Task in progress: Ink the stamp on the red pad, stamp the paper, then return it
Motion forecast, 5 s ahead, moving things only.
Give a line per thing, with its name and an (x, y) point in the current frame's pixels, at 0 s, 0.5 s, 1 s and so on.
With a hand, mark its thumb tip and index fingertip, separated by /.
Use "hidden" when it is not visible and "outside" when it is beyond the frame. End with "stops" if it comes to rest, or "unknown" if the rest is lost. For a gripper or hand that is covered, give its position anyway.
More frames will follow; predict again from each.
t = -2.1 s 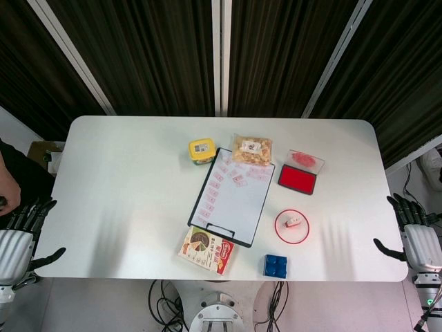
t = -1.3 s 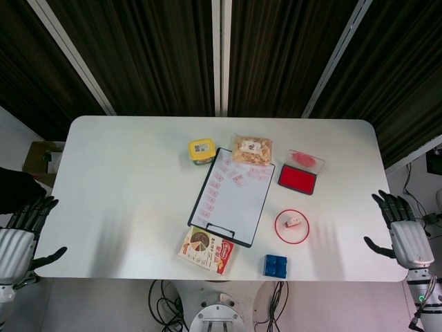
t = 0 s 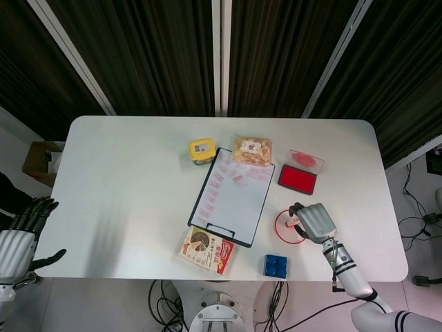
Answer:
small white and red stamp: (293, 222) (293, 222) (293, 213) (305, 187) (307, 177) (303, 177) (302, 177) (302, 176) (291, 175) (272, 178) (263, 179)
left robot hand: (66, 250)/(58, 203) (66, 250)/(59, 202) (63, 250)/(54, 202) (62, 250)/(53, 202) (59, 250)/(51, 202) (59, 249)/(50, 201) (58, 248)/(49, 200) (57, 248)/(49, 200) (56, 249)/(48, 200) stops
right robot hand: (295, 226)/(291, 215) (294, 224)/(291, 217) (296, 216)/(293, 209) (307, 190)/(306, 183) (307, 180)/(307, 173) (302, 180)/(303, 172) (301, 180)/(302, 172) (301, 179)/(301, 171) (291, 178)/(291, 170) (274, 180)/(273, 172) (264, 181)/(264, 174)

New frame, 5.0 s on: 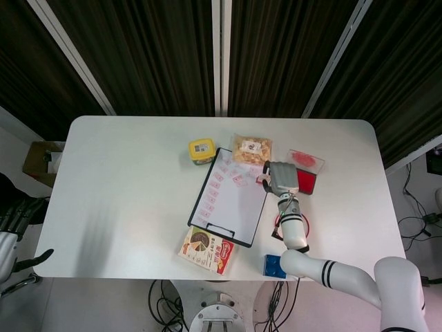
small white and red stamp: (263, 179) (261, 180) (261, 180) (261, 181) (260, 181) (260, 181) (265, 181) (277, 187) (293, 215) (296, 220) (296, 221)
left robot hand: (53, 250)/(45, 200) (50, 250)/(39, 202) (50, 250)/(38, 202) (50, 251)/(37, 203) (49, 251)/(37, 203) (48, 250)/(36, 203) (51, 251)/(40, 203) (57, 252)/(48, 204) stops
right robot hand: (264, 181)/(264, 174) (262, 182)/(262, 174) (261, 182)/(261, 174) (260, 183)/(260, 175) (260, 184)/(260, 176) (260, 184)/(260, 176) (265, 184)/(265, 176) (279, 191)/(278, 182) (295, 218)/(292, 211) (298, 224)/(295, 216) (298, 224)/(295, 216)

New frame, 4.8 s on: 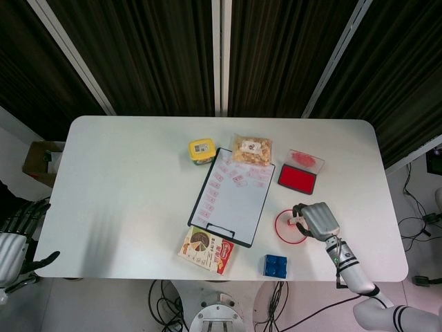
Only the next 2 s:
right robot hand: (298, 224)/(295, 216) (298, 224)/(295, 216) (298, 223)/(291, 210) (336, 226)/(337, 197) (359, 228)/(365, 190)

